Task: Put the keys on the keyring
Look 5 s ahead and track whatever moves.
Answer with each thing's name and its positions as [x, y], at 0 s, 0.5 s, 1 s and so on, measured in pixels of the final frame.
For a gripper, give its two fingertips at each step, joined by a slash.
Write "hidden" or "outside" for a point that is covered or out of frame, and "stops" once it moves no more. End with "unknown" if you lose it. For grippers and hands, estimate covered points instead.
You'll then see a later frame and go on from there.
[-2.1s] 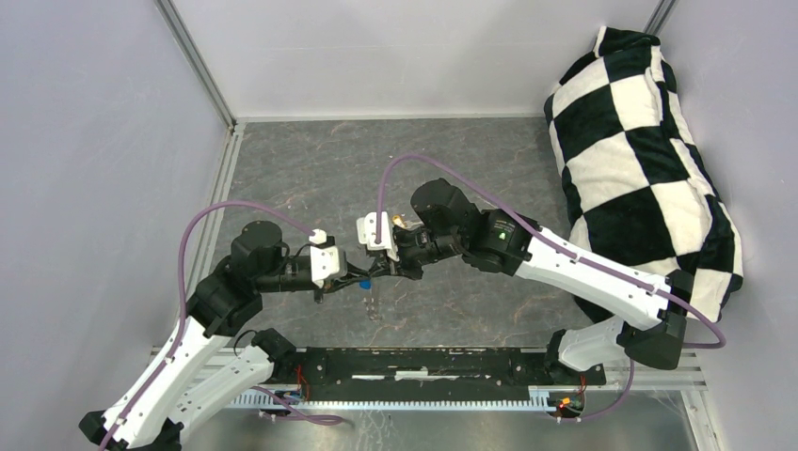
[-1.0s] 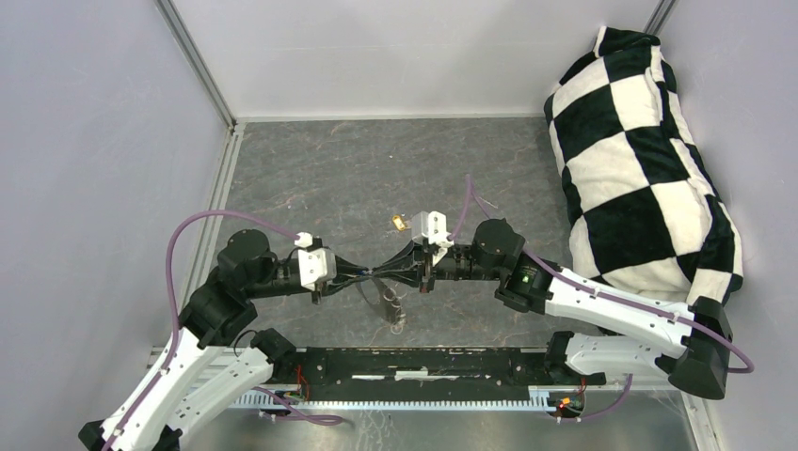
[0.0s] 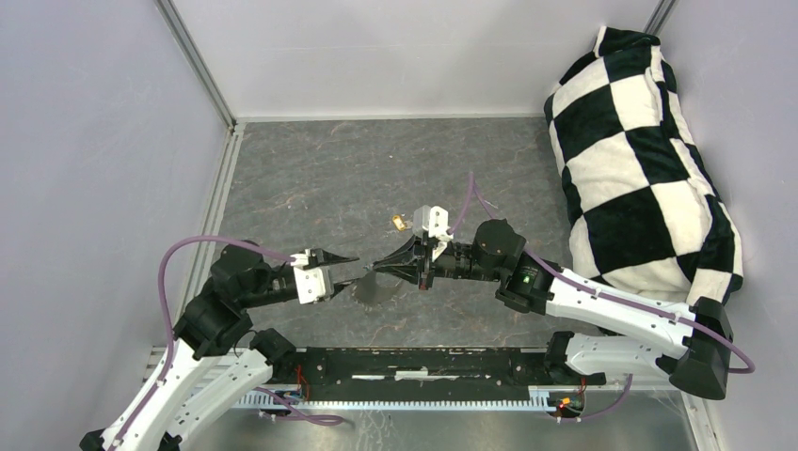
blue-headed key: [370, 269] [367, 270] [367, 272] [364, 275] [364, 276] [367, 277] [367, 282] stops
robot's left gripper: [360, 260]/[363, 276] [368, 267]/[371, 286] [372, 270]/[373, 276] [369, 273]/[370, 279] [367, 276]/[368, 282] [362, 275]/[364, 295] [361, 267]/[363, 280] [368, 276]/[368, 276] [369, 277]/[369, 286] [370, 283]/[370, 283] [369, 287]/[369, 287]

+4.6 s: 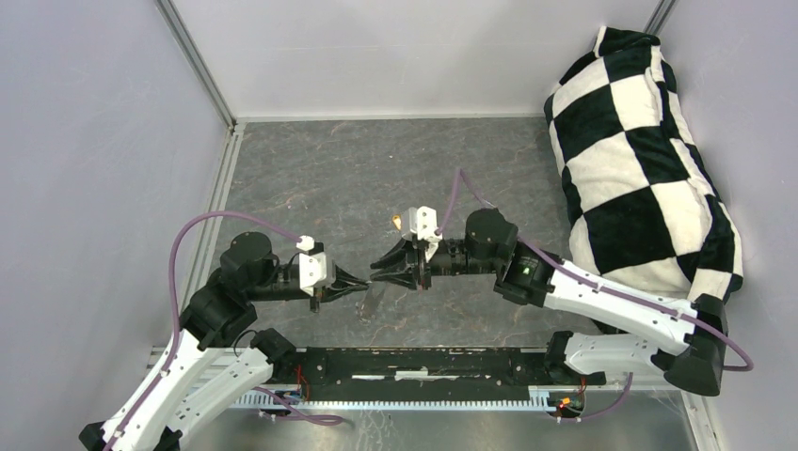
robot's right gripper: [371, 274]/[371, 266] [368, 276]/[367, 268] [368, 283]/[366, 277] [367, 286]/[364, 276] [364, 286]/[363, 276] [366, 283]/[365, 277] [362, 282]/[361, 278] [362, 283]/[362, 280] [363, 281]/[363, 281] [370, 273]/[370, 273] [373, 277]/[373, 277]

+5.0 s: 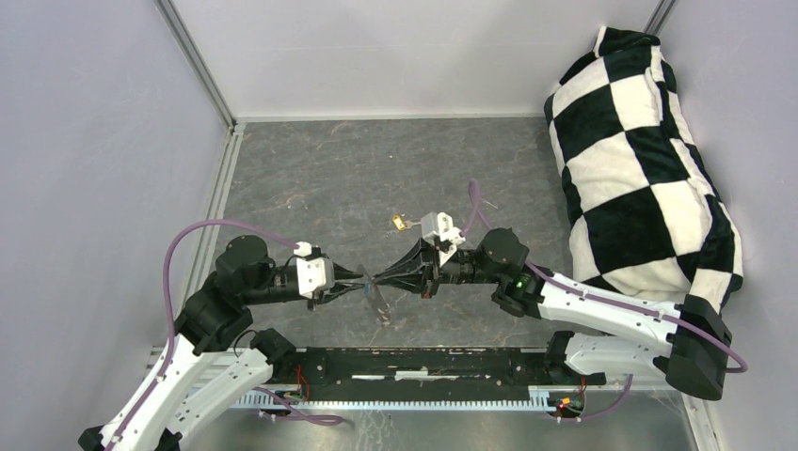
large flat metal keyring: [375, 297] [375, 287] [375, 284] [374, 287] [375, 288] [377, 284] [376, 288] [376, 292] [379, 288] [370, 279] [369, 278]
robot's left gripper: [364, 277]/[365, 283] [363, 264]/[366, 281] [364, 264]/[366, 273] [367, 272]/[367, 272] [368, 277]/[368, 277] [370, 285]/[370, 285] [367, 268]/[370, 285] [377, 277]/[377, 279] [377, 279]/[377, 279] [372, 280]/[371, 323] [379, 275]/[380, 316]
robot's right gripper: [373, 277]/[373, 277] [375, 267]/[375, 267] [374, 267]/[374, 267] [373, 268]/[373, 268] [372, 267]/[372, 267] [372, 264]/[372, 264] [374, 266]/[374, 266] [372, 269]/[372, 269] [371, 270]/[371, 270] [367, 258]/[367, 258] [364, 249]/[364, 249]

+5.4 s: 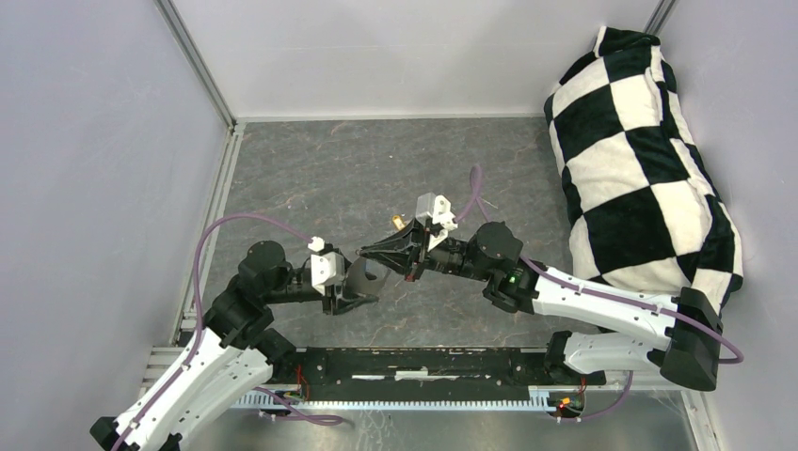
large flat metal keyring: [368, 277] [369, 272] [370, 273] [370, 276] [372, 269] [377, 250] [400, 242] [398, 259] [403, 264] [398, 275] [395, 289]
blue-headed key: [370, 275] [362, 274] [354, 288] [355, 298] [367, 299] [394, 301] [438, 267] [412, 288] [422, 288] [418, 297] [412, 311]
robot's left gripper: [377, 278]/[379, 297] [370, 273]/[371, 278] [363, 264]/[363, 266] [368, 265]/[367, 266] [369, 267]/[368, 268] [367, 269]/[353, 281] [357, 240]/[357, 278] [384, 226]/[389, 258] [392, 249]/[392, 250] [393, 263]/[393, 263] [386, 287]/[386, 287]
robot's right gripper: [360, 249]/[360, 249] [359, 266]/[364, 245] [395, 255]/[412, 225] [394, 266]/[407, 253] [384, 256]/[384, 255] [388, 232]/[388, 232] [412, 233]/[412, 233] [410, 255]/[410, 255] [410, 255]/[410, 255] [410, 263]/[410, 262] [409, 282]/[404, 256]

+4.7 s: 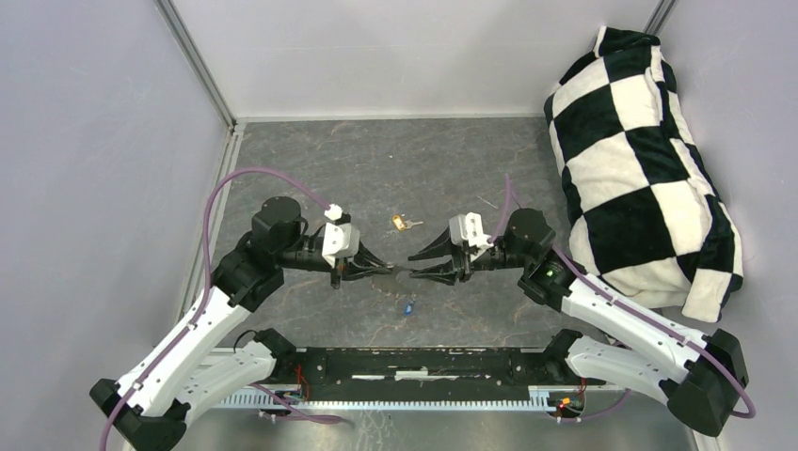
large flat metal keyring: [393, 279] [397, 297] [399, 304] [396, 305] [390, 304] [398, 291] [382, 301] [386, 303] [389, 307] [382, 311] [383, 316]
blue-headed key: [409, 308] [414, 313] [412, 316] [403, 322] [392, 332] [413, 307] [374, 327] [400, 323] [397, 327] [390, 331] [382, 354]
robot's left gripper: [392, 271]/[392, 271] [383, 297]/[383, 297] [383, 297]/[383, 297] [384, 296]/[384, 296] [383, 296]/[382, 300] [368, 259]/[369, 297] [377, 275]/[377, 291] [379, 283]/[379, 288] [379, 286]/[379, 286] [378, 294]/[378, 294] [379, 298]/[379, 298]
robot's right gripper: [410, 272]/[409, 258] [407, 278]/[402, 251] [390, 295]/[383, 274] [386, 288]/[385, 286] [380, 284]/[380, 284] [388, 277]/[388, 277] [382, 278]/[382, 278] [379, 280]/[379, 280] [378, 283]/[378, 283] [383, 280]/[383, 254] [397, 291]/[397, 267]

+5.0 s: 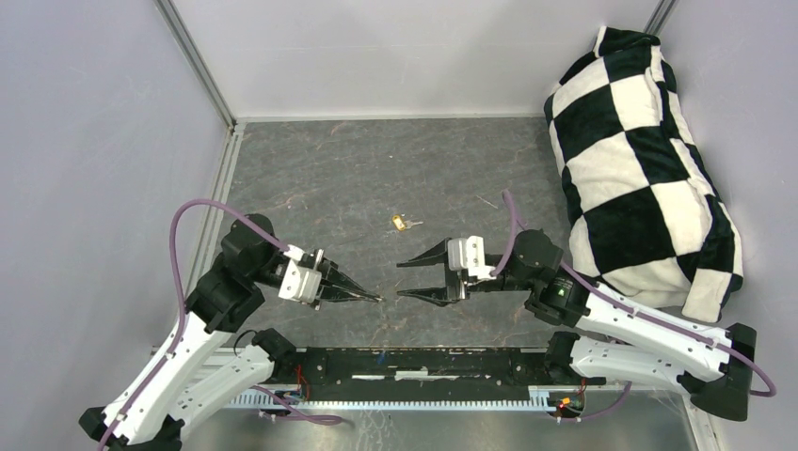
blue-headed key: [382, 356] [388, 353] [385, 326] [389, 329] [388, 330] [377, 336] [382, 336] [358, 337] hidden [400, 343] [405, 340]
robot's left gripper: [379, 298]/[379, 298] [378, 296]/[378, 296] [377, 291]/[377, 291] [377, 290]/[377, 290] [377, 289]/[377, 290] [377, 277]/[376, 291] [377, 281]/[376, 290] [379, 285]/[379, 291] [379, 291]/[379, 291] [378, 306]/[378, 306] [376, 310]/[376, 310]
robot's right gripper: [397, 291]/[396, 266] [394, 303]/[391, 277] [383, 299]/[381, 281] [381, 296]/[380, 279] [377, 286]/[377, 286] [377, 278]/[377, 278] [385, 283]/[385, 283] [382, 285]/[382, 285] [380, 289]/[379, 280] [410, 297]/[413, 268] [408, 309]/[408, 281]

